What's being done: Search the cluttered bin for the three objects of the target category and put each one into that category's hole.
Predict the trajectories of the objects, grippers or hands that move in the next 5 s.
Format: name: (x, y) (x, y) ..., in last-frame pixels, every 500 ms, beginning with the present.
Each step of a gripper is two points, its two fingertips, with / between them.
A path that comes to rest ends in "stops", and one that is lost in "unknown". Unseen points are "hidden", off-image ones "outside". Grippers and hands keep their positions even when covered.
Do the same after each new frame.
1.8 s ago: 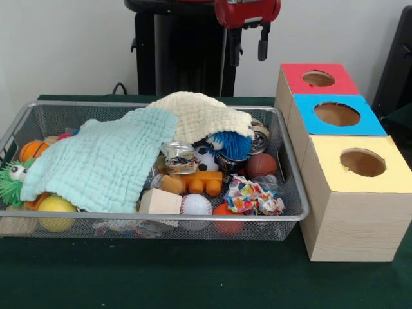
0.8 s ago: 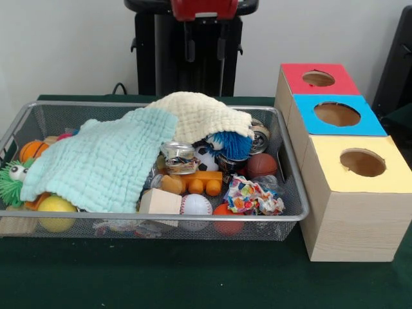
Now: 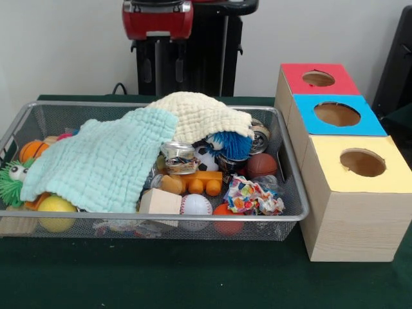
gripper: (173, 80)/(148, 81) (164, 106)/(139, 107) (156, 127)/(132, 129) (146, 142)/(121, 143) (139, 153)/(114, 154) (134, 168)/(109, 169) (135, 173)/(110, 175) (135, 174)/(111, 176) (135, 174)/(111, 175) (138, 173)/(114, 175) (140, 178)/(116, 180)

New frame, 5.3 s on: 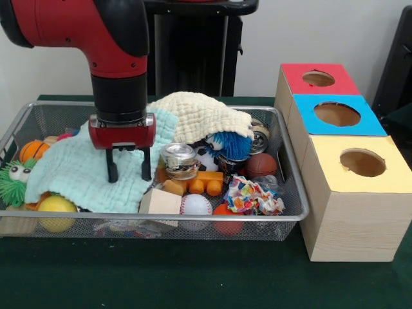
mint green cloth: (105, 163) (104, 169) (100, 175) (98, 180) (97, 175) (97, 168) (98, 147) (95, 111) (91, 75) (89, 54) (90, 46)
gripper: (140, 181)/(116, 183) (139, 189)/(114, 190) (117, 206)/(116, 206) (119, 218)/(119, 218) (121, 209)/(121, 209) (126, 171)/(126, 171) (113, 127)/(113, 127) (95, 79)/(95, 79) (78, 36)/(78, 36) (71, 8)/(71, 8) outside

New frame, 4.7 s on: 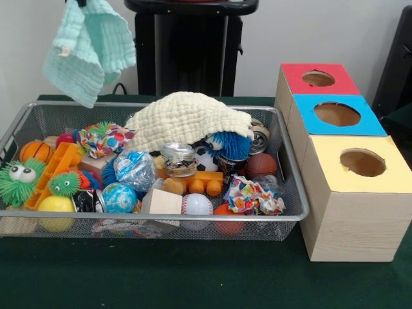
mint green cloth: (89, 49) (91, 44) (80, 52) (84, 65) (86, 73) (89, 80) (77, 82) (59, 86) (50, 96) (54, 106) (60, 113)
gripper: (71, 4)/(71, 4) (73, 1)/(73, 1) (62, 8)/(62, 8) (68, 28)/(68, 28) (73, 38)/(73, 38) (76, 46)/(76, 46) (59, 52)/(59, 52) (37, 57)/(37, 57) (27, 70)/(27, 70) (35, 91)/(35, 91) (51, 107)/(51, 107)

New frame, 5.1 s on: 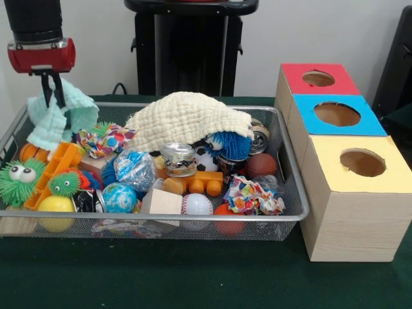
mint green cloth: (62, 114) (66, 120) stops
gripper: (55, 110)/(55, 110) (67, 111)/(44, 112) (60, 105)/(36, 106) (75, 102)/(49, 103) (118, 112)/(92, 115) (137, 129)/(111, 132) (133, 144)/(108, 148) (128, 158)/(104, 161) (133, 165)/(108, 168) (140, 161)/(114, 164) (139, 161)/(113, 164)

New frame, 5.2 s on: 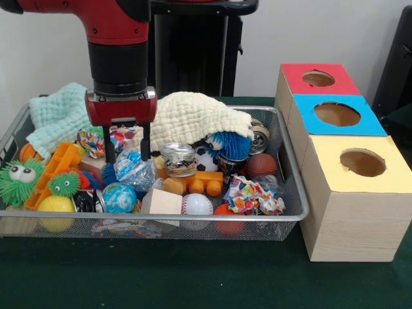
crushed clear and blue plastic bottle: (135, 169) (135, 169) (136, 171) (137, 179) (134, 180) (133, 181) (134, 181) (133, 179) (136, 174) stops
gripper: (139, 161)/(113, 164) (139, 161)/(115, 163) (146, 162)/(121, 165) (148, 177)/(125, 180) (144, 181)/(120, 183) (144, 182)/(120, 185) (129, 185)/(128, 185) (127, 184)/(127, 184) (131, 163)/(131, 163) (138, 141)/(138, 141) (140, 137)/(128, 137)

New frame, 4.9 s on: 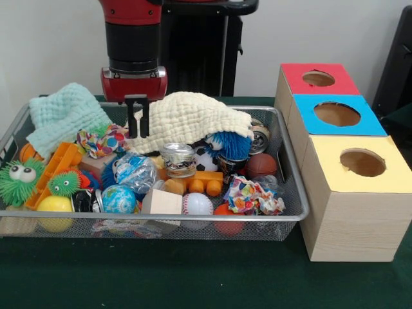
crumpled polka-dot paper: (106, 141) (106, 142) (110, 141) (115, 144) (116, 146) (115, 146) (115, 145) (110, 144) stops
gripper: (137, 137)/(137, 137) (133, 137)/(109, 138) (138, 142)/(116, 144) (154, 151)/(132, 154) (166, 157)/(145, 162) (165, 158)/(144, 163) (168, 158)/(147, 163) (167, 157)/(146, 162) (162, 156)/(140, 161) (153, 160)/(131, 164) (153, 160)/(130, 164)

